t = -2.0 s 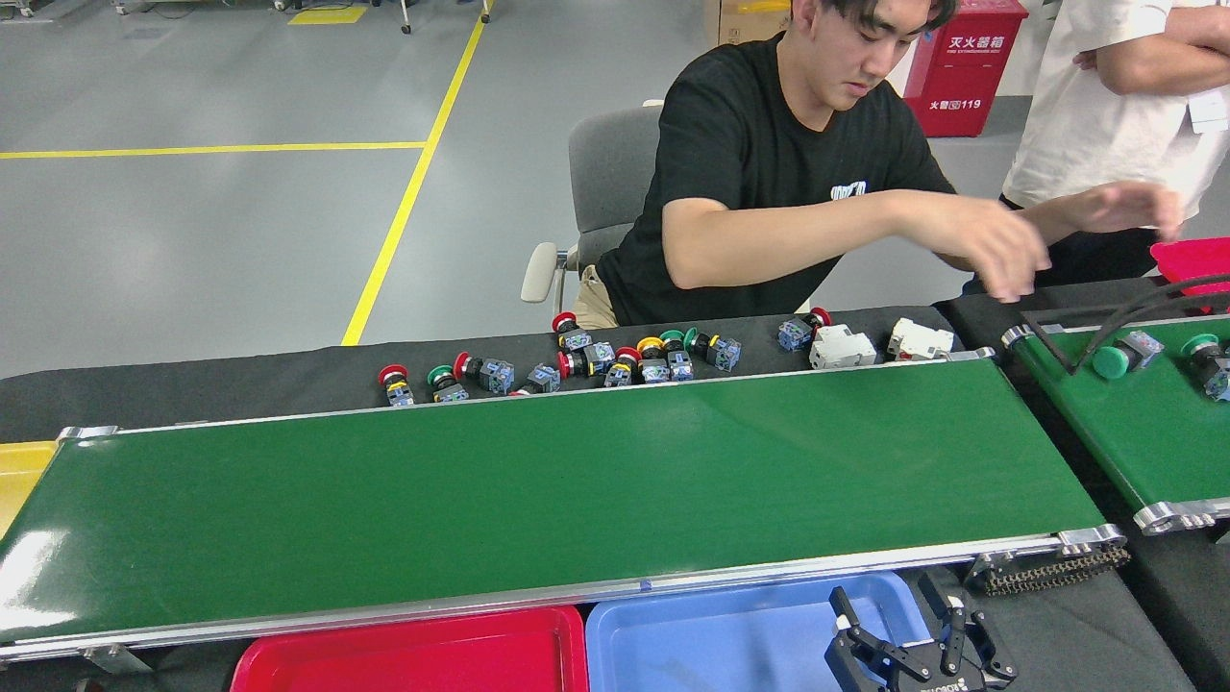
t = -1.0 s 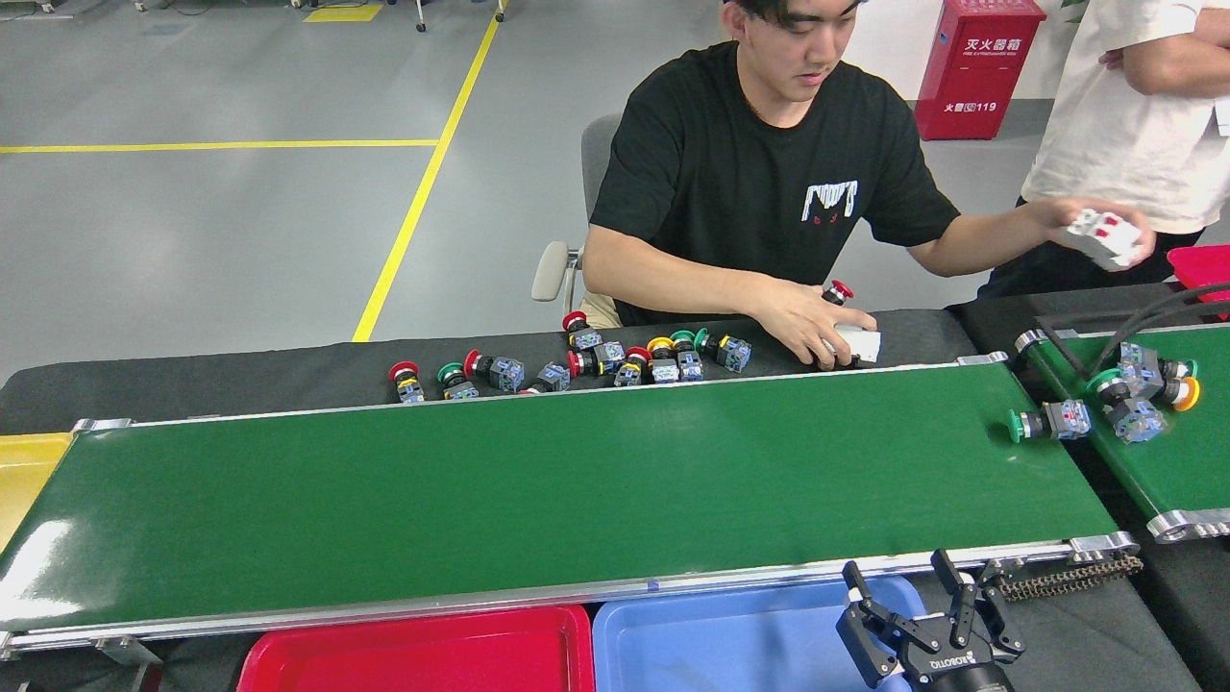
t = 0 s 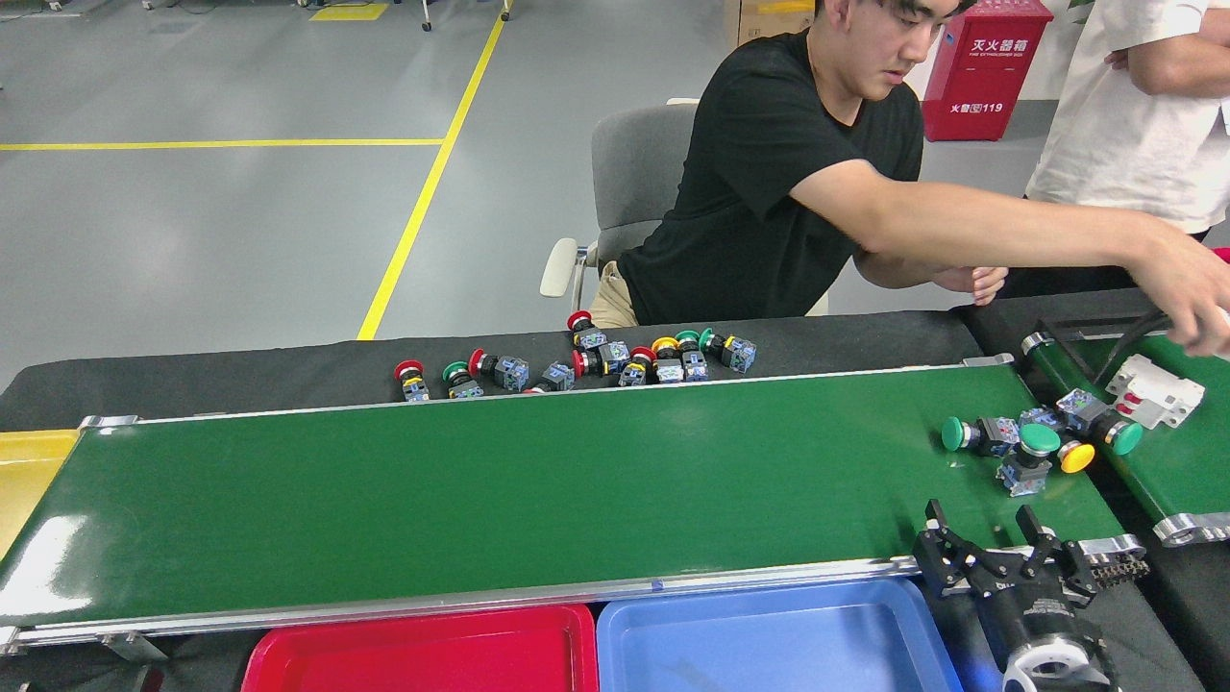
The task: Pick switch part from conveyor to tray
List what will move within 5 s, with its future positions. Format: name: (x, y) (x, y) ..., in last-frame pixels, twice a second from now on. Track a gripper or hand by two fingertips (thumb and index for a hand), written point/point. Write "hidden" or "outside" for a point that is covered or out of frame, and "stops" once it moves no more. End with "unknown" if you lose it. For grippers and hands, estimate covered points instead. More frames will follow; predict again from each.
green push-button switch: (980, 434) (958, 440) (925, 446) (890, 447) (858, 451) (824, 452) (786, 454) (752, 455) (699, 448) (660, 450) (624, 450)
green push-button switch: (1028, 459) (1004, 469) (981, 476) (849, 494) hidden hidden hidden hidden hidden hidden hidden
green push-button switch: (1101, 421) (1074, 454) (1029, 463) (994, 467) (961, 470) (925, 472) (884, 473) (850, 473) (775, 462) (736, 471) hidden
yellow push-button switch: (1057, 438) (1035, 447) (984, 439) (948, 444) (918, 449) (883, 451) (844, 452) (809, 446) (761, 420) (722, 422) (687, 423)
white circuit breaker: (1155, 392) (1137, 416) (1078, 451) (1042, 452) (1010, 456) (975, 459) (936, 459) (898, 458) (853, 448) (815, 449) (779, 449)
white circuit breaker: (1215, 334) (1228, 396) (1185, 422) (1123, 429) (1072, 449) (1034, 455) (996, 457) (963, 459) (928, 463) (889, 464) (850, 465)
red push-button switch: hidden (1220, 358) (1183, 372) (1160, 387) (1162, 404) (1123, 433) (1063, 476) (1030, 482) (995, 486) (956, 487) (917, 487)
red push-button switch: (584, 333) (593, 333) (601, 333) (603, 335) (616, 341) (610, 310) (994, 231) (1195, 358) (1228, 482) (1151, 495) (1089, 514)
red push-button switch: (600, 359) (609, 359) (617, 359) (614, 360) (618, 361) (605, 332) (992, 256) (1208, 373) (1176, 412) (1114, 440) (1028, 462)
yellow push-button switch: (667, 361) (674, 361) (682, 361) (687, 360) (708, 356) (858, 296) (1208, 250) hidden hidden (1171, 431) (1092, 452)
green push-button switch: (690, 356) (699, 356) (707, 356) (712, 356) (732, 357) (851, 311) (1201, 265) hidden hidden (1205, 413) (1143, 427)
green push-button switch: (728, 348) (736, 350) (744, 352) (744, 353) (753, 357) (865, 314) (1214, 277) hidden hidden hidden (1167, 409)
red push-button switch: (411, 383) (420, 381) (428, 379) (427, 378) (431, 377) (431, 378) (430, 379) (436, 377) (442, 375) (441, 375) (454, 374)
green push-button switch: (461, 383) (470, 381) (476, 379) (475, 380) (479, 379) (480, 379) (480, 379) (484, 377) (490, 377) stops
red push-button switch: (500, 367) (509, 367) (515, 365) (513, 365) (518, 365) (519, 365) (519, 365) (524, 365) stops
red push-button switch: (552, 381) (561, 381) (567, 379) stops
red push-button switch: (636, 367) (643, 367) (651, 367) (651, 368) (658, 369) (659, 369) (659, 369) (663, 369) (669, 369) (668, 369) (652, 370)
hand on the left: (1195, 331)/(1226, 346) (1192, 296)/(1226, 304) (669, 294)/(677, 306) (624, 311)/(589, 314) (640, 352)/(606, 359) (621, 307)/(598, 335) (1000, 208)/(1036, 245) (1188, 387)/(1219, 385) (1034, 259)/(1058, 251) (744, 327)/(728, 337) (676, 322)/(655, 338)
hand on the right: (969, 286)/(980, 302) (912, 290)/(924, 305) (842, 300)/(859, 321) (703, 309)/(737, 350) (703, 352)/(735, 373) (823, 324)/(859, 338) (1174, 254)/(1224, 279) outside (1182, 246)/(1203, 261) (888, 317)/(905, 336) (796, 334)/(816, 346)
robot's left gripper: (44, 685)/(153, 674) (65, 677)/(171, 668) (66, 675)/(172, 667) (67, 669)/(173, 661) (57, 655)/(164, 645) (63, 656)/(170, 647) (63, 655)/(169, 646) (65, 646)/(171, 638) (69, 640)/(174, 634) (73, 639)/(177, 634) (127, 616)/(225, 619)
robot's right gripper: (1019, 511)/(935, 505) (1027, 488)/(954, 479) (976, 468)/(960, 467) (636, 553)/(620, 569) (713, 529)/(650, 571) (959, 514)/(879, 510) (922, 496)/(846, 495) (866, 471)/(795, 471) (793, 445)/(735, 451) (608, 534)/(552, 582) (634, 545)/(573, 589)

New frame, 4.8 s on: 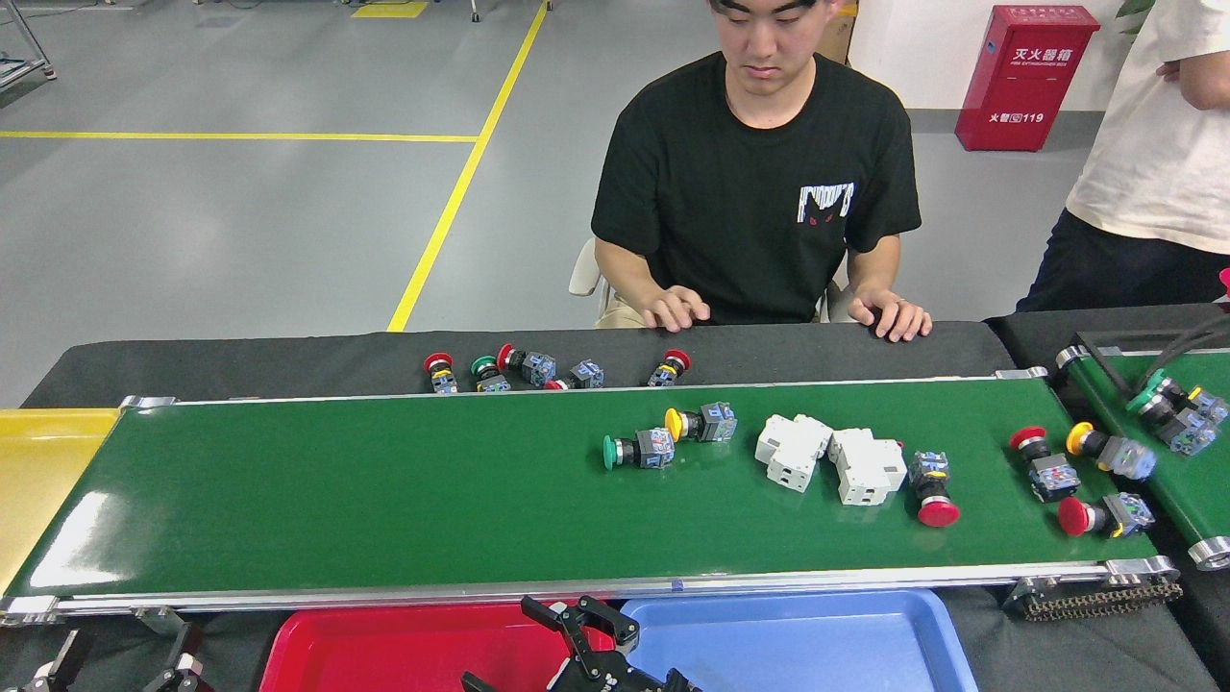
green push-button switch: (638, 450) (596, 451) (553, 453) (509, 455) (479, 461) (472, 544) (471, 648) hidden hidden hidden hidden
yellow push-button switch: (701, 423) (659, 423) (616, 424) (573, 426) (544, 425) (521, 425) (491, 427) (465, 427) (422, 430) (387, 433) (349, 435)
white circuit breaker: (794, 450) (750, 449) (706, 449) (657, 450) (615, 452) (584, 458) (553, 462) (525, 463) (480, 465) (444, 468) (403, 466)
white circuit breaker: (865, 465) (821, 464) (778, 463) (714, 460) (648, 458) (614, 462) (581, 464) (552, 465) (507, 469) (469, 471) (435, 473)
red push-button switch: (932, 488) (887, 486) (842, 484) (767, 494) (643, 576) (571, 663) hidden hidden hidden hidden hidden
red push-button switch: (1105, 515) (1058, 511) (1010, 509) (961, 507) (920, 509) (886, 516) (857, 518) (847, 524) (785, 523) (636, 615) (549, 665)
red push-button switch: (1044, 463) (999, 461) (954, 459) (909, 457) (871, 458) (838, 463) (808, 467) (780, 471) (736, 471) (699, 473) (661, 476)
yellow push-button switch: (1111, 450) (1055, 456) (1003, 458) (957, 456) (919, 459) (887, 464) (857, 466) (821, 462) (780, 465) (744, 466) (704, 468)
green push-button switch: (1170, 421) (1091, 438) (1027, 447) (982, 445) (944, 447) (913, 452) (885, 456) (857, 461) (813, 461) (777, 463) (739, 464)
green push-button switch: (1190, 400) (1122, 426) (1069, 440) (1030, 439) (992, 442) (963, 448) (936, 453) (911, 459) (866, 459) (830, 461) (791, 461)
red push-button switch: (442, 375) (477, 374) (554, 367) (640, 351) (866, 343) (1155, 381) (1146, 435) (1077, 475) (1026, 479) (991, 480) (951, 481)
green push-button switch: (490, 377) (506, 372) (570, 360) (650, 336) (875, 321) (1166, 355) (1176, 407) (1145, 429) (1056, 458) (1020, 459) (981, 459)
red push-button switch: (529, 363) (535, 361) (591, 350) (662, 324) (881, 300) (1182, 327) (1203, 375) (1175, 398) (1141, 426) (1077, 448) (1021, 461)
red push-button switch: (577, 377) (564, 373) (607, 365) (724, 339) (977, 299) (1207, 283) hidden hidden (1215, 371) (1159, 424) (1087, 459)
red push-button switch: (669, 369) (619, 372) (642, 359) (748, 323) (990, 294) (1224, 288) hidden hidden hidden hidden (1120, 399)
hand on the left: (707, 313)/(688, 325) (616, 338)/(592, 362) (613, 349)/(589, 376) (669, 321)/(665, 349) (869, 281)/(904, 324) (1142, 275)/(1194, 304) (983, 292)/(1004, 300) outside outside outside outside
hand on the right: (863, 319)/(880, 334) (668, 363)/(692, 368) (621, 369)/(638, 375) (737, 323)/(746, 344) (973, 283)/(994, 307) (1201, 275)/(1228, 288) outside outside outside outside outside
robot's left gripper: (92, 632)/(194, 629) (304, 508)/(381, 546) (428, 446)/(486, 482) (442, 436)/(501, 463) (459, 446)/(509, 469) (478, 525)/(487, 531) (433, 649)/(466, 689) (195, 654)/(282, 663) (269, 599)/(355, 611) (398, 523)/(477, 546) (402, 515)/(480, 532)
robot's right gripper: (527, 609)/(475, 675) (903, 597)/(822, 597) (892, 493)/(815, 489) (804, 475)/(782, 477) (565, 623)/(543, 644) (847, 568)/(773, 585) (908, 532)/(824, 531) (855, 500)/(787, 500) (781, 493)/(749, 499) (522, 621)/(486, 653) (725, 561)/(646, 596)

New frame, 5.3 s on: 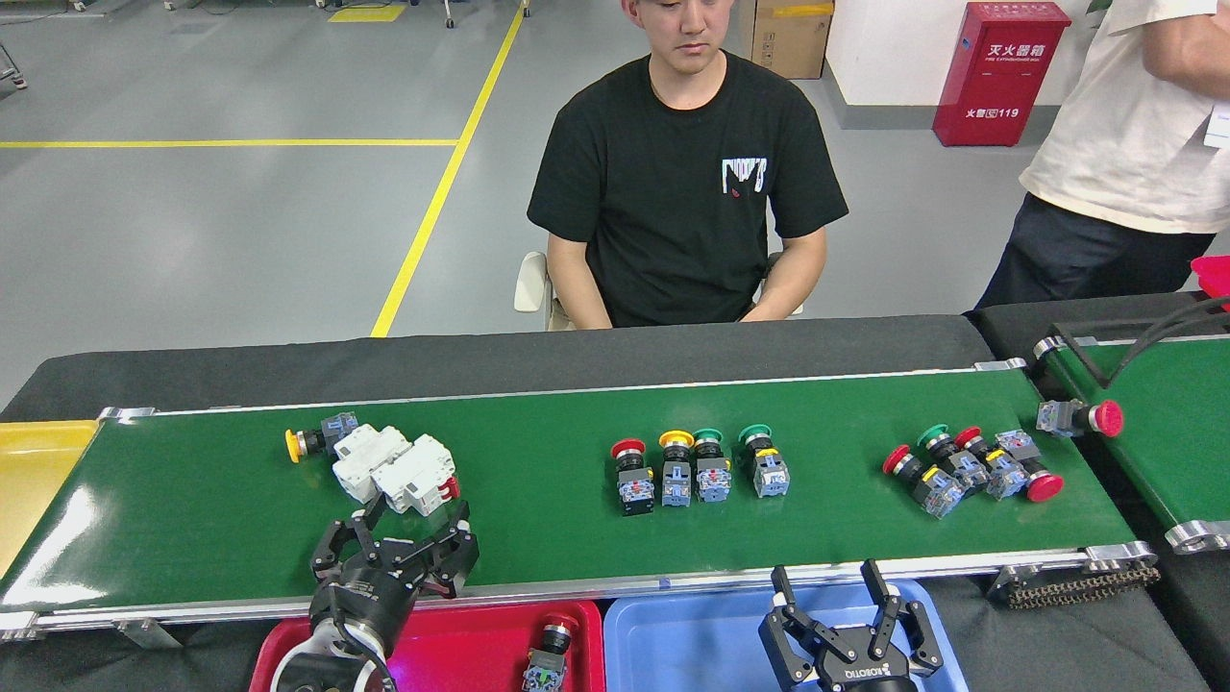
yellow push-button switch: (321, 436) (293, 433) (269, 431) (248, 426) (207, 429) (170, 432) (105, 446) (75, 456) (45, 471) (14, 484) (5, 475)
white circuit breaker: (373, 461) (344, 452) (321, 448) (300, 446) (259, 450) (222, 454) (157, 469) (125, 468) (97, 463) (61, 466) (36, 476)
white circuit breaker: (415, 473) (401, 459) (398, 456) (400, 462) (383, 459) (414, 470) (587, 557) (667, 637) (700, 680) stops
red push-button switch: (634, 477) (600, 477) (566, 476) (532, 476) (491, 479) (451, 482) (391, 491) (358, 492) (326, 491) (291, 488) (259, 484)
yellow push-button switch: (676, 469) (640, 468) (600, 466) (563, 465) (522, 467) (482, 468) (424, 477) (390, 479) (359, 477) (326, 475) (292, 473)
green push-button switch: (711, 465) (675, 464) (632, 456) (591, 445) (551, 446) (513, 449) (455, 455) (423, 457) (393, 457) (361, 455) (330, 451)
green push-button switch: (763, 461) (731, 462) (692, 462) (641, 488) (575, 558) (498, 641) (456, 651) (464, 653) (471, 652) stops
red push-button switch: (922, 481) (889, 483) (860, 487) (835, 492) (793, 492) (753, 492) (696, 494) (662, 496) (630, 498) (594, 498) (555, 497)
green push-button switch: (953, 457) (921, 462) (893, 466) (869, 471) (827, 471) (788, 473) (730, 473) (698, 475) (666, 477) (629, 478) (592, 476)
red push-button switch: (992, 461) (960, 466) (932, 471) (908, 476) (866, 475) (826, 476) (769, 475) (736, 478) (705, 481) (665, 476) (615, 461)
red push-button switch: (1028, 463) (996, 470) (969, 475) (947, 482) (904, 481) (865, 480) (807, 479) (775, 482) (743, 485) (702, 478) (651, 452)
red push-button switch: (1080, 417) (1057, 468) (1032, 475) (1010, 482) (968, 481) (928, 482) (870, 477) (839, 480) (809, 484) (768, 482) (711, 462)
robot's left gripper: (381, 493)/(458, 503) (365, 468)/(440, 472) (363, 447)/(426, 445) (402, 462)/(463, 472) (354, 449)/(416, 463) (391, 455)/(450, 476) (568, 528)/(623, 572) (682, 620)/(742, 684) (287, 548)/(377, 557) (179, 583)/(270, 584) (207, 502)/(286, 507)
robot's right gripper: (865, 561)/(782, 567) (794, 481)/(718, 496) (711, 445)/(645, 461) (660, 449)/(624, 462) (538, 588)/(500, 623) (535, 585)/(474, 648) (949, 571)/(862, 574) (1027, 603)/(936, 597) (910, 541)/(827, 550) (818, 505)/(740, 518) (724, 452)/(665, 467)

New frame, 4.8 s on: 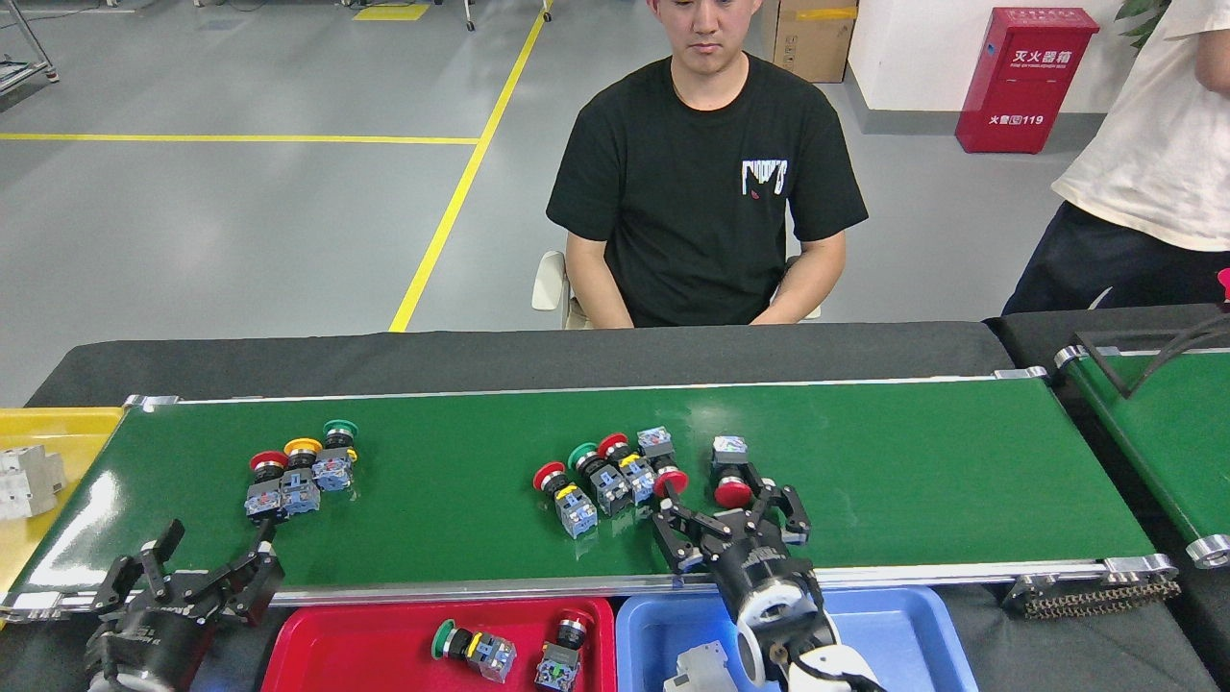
white circuit breaker: (27, 481) (46, 470) (35, 476) (24, 483) (15, 491) stops
red push-button switch: (265, 488) (242, 479) (198, 482) (232, 492) (373, 583) hidden hidden hidden hidden hidden hidden
yellow push-button switch: (300, 477) (275, 467) (234, 469) (268, 483) (410, 588) (508, 675) (524, 690) stops
green push-button switch: (336, 454) (313, 448) (272, 446) (281, 455) (270, 467) (228, 472) (191, 474) (152, 478) (115, 480) (76, 482) (38, 496)
red push-button switch: (565, 498) (534, 496) (490, 497) (445, 501) (400, 508) (354, 514) (315, 516) (274, 519) (231, 521) (215, 518) (223, 494)
green push-button switch: (600, 477) (572, 475) (529, 478) (484, 482) (438, 488) (394, 491) (356, 493) (316, 497) (275, 498) (258, 495) (273, 472)
red push-button switch: (628, 467) (590, 452) (547, 453) (504, 456) (461, 461) (420, 466) (382, 468) (341, 471) (302, 472) (269, 467) (253, 448)
red push-button switch: (663, 461) (626, 438) (584, 438) (542, 441) (500, 446) (459, 449) (422, 451) (383, 455) (345, 457) (313, 456) (301, 432)
red push-button switch: (730, 473) (655, 476) (501, 624) (402, 681) (376, 687) stops
robot's left gripper: (185, 521)/(269, 524) (208, 501)/(285, 503) (181, 489)/(257, 482) (232, 481)/(257, 480) (426, 624)/(441, 638) (394, 629)/(455, 682) (168, 649)/(261, 652) (210, 562)/(296, 564) (191, 530)/(273, 527) (203, 527)/(283, 523) (228, 494)/(281, 487)
robot's right gripper: (737, 462)/(665, 478) (689, 452)/(663, 461) (528, 589)/(516, 602) (610, 541)/(550, 595) (983, 548)/(898, 546) (1043, 544)/(953, 541) (1020, 563)/(933, 567) (991, 571)/(907, 581) (991, 570)/(907, 580) (971, 570)/(888, 583) (971, 570)/(888, 583)

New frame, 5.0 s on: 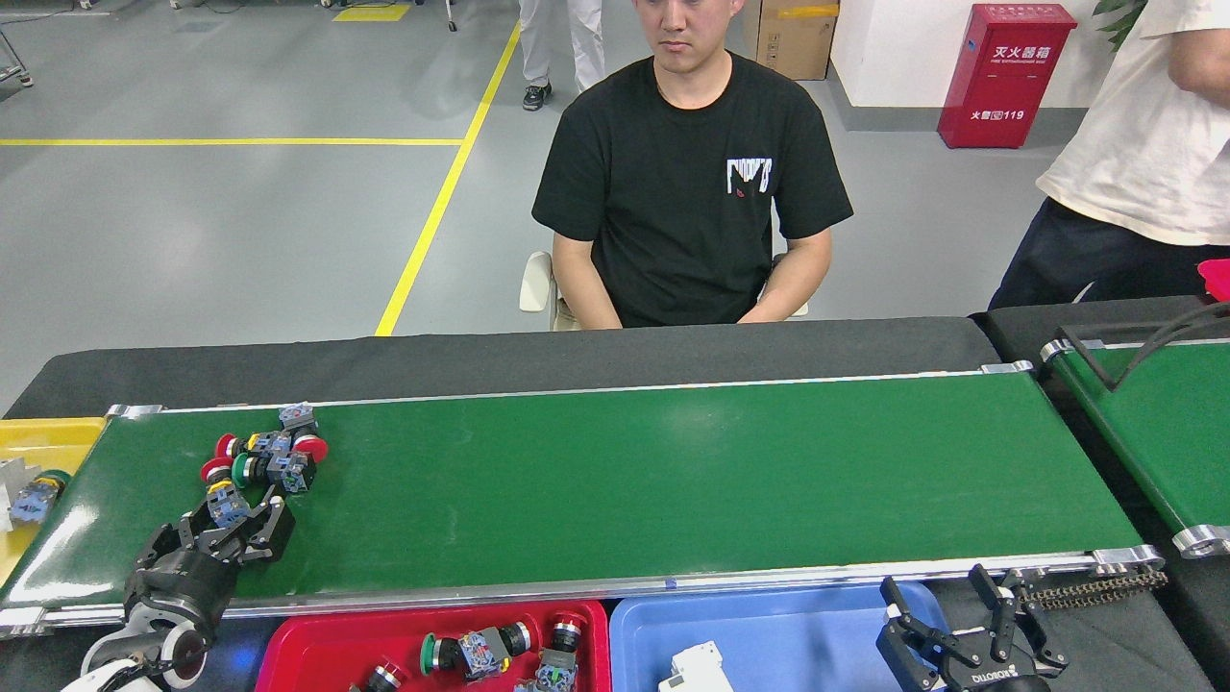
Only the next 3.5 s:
red push-button switch: (223, 494) (260, 498) (439, 646) (521, 656) stops
green push-button switch: (273, 471) (308, 508) (471, 666) (433, 688) (289, 682) (219, 670) (211, 661) hidden
red push-button switch: (254, 448) (230, 450) (199, 450) (172, 448) (138, 448) (102, 448) (62, 458) (38, 473)
red push-button switch: (302, 432) (276, 427) (245, 425) (220, 425) (188, 425) (152, 425) (112, 430) (85, 436)
hand on the left: outside outside outside outside (682, 211)/(690, 231) (449, 376)/(424, 401) (319, 585)/(252, 619) (384, 648)/(332, 688)
robot's left gripper: (228, 494)/(281, 487) (269, 504)/(271, 504) (429, 656)/(445, 668) (344, 657)/outside (199, 666)/(284, 690) (78, 681)/(181, 679) (90, 662)/(191, 663) (81, 664)/(183, 666)

